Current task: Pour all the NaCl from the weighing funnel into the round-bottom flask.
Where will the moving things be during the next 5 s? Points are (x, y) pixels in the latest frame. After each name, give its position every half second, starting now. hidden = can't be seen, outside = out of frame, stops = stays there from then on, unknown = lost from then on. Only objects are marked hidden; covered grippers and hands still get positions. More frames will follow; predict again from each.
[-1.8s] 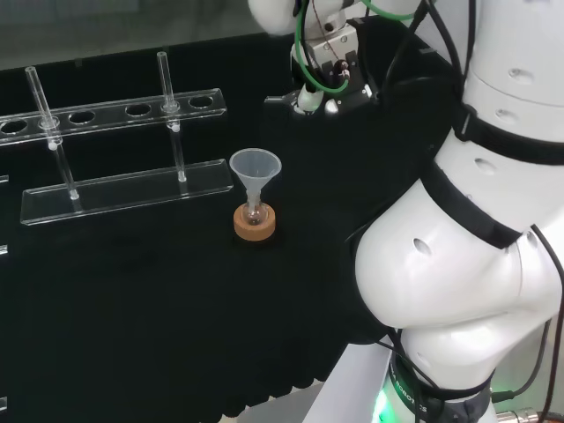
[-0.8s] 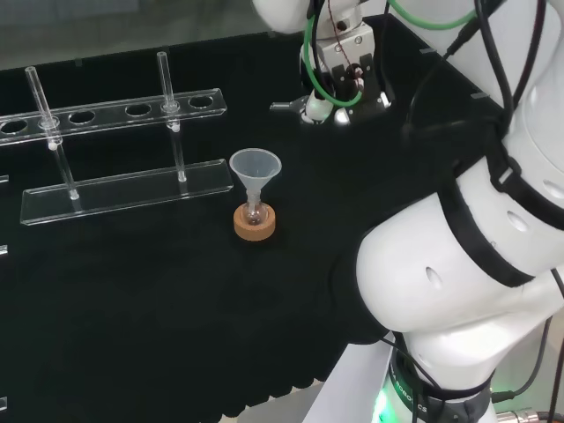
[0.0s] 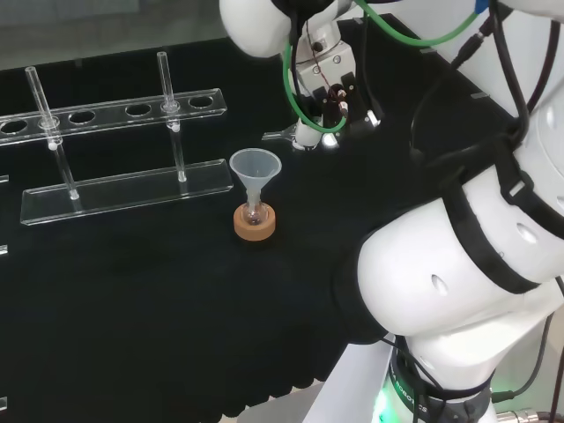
clear glass weighing funnel: (290, 137) (290, 144) (292, 148) (291, 148) (291, 148) (290, 148) (289, 148) (286, 149) (284, 150) stops

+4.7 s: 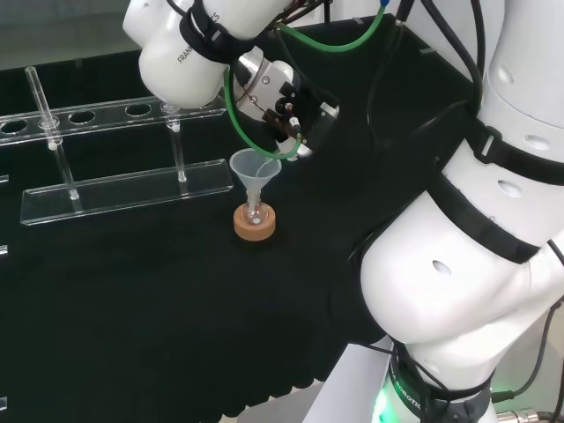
clear glass weighing funnel: (282, 152) (279, 151) (271, 142) (267, 134) (277, 147) (277, 151) (274, 154) hidden hidden hidden hidden
robot's hand: (303, 147) (303, 146) (292, 145) (284, 124) (304, 139) (301, 140) (297, 138) (295, 137) (292, 132) (289, 128) (286, 127)

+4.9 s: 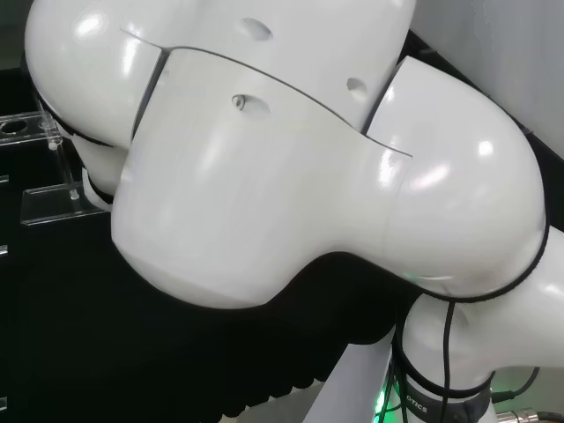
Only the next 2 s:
robot's hand: (287, 127) (285, 128) (287, 127) (290, 125) (300, 117)

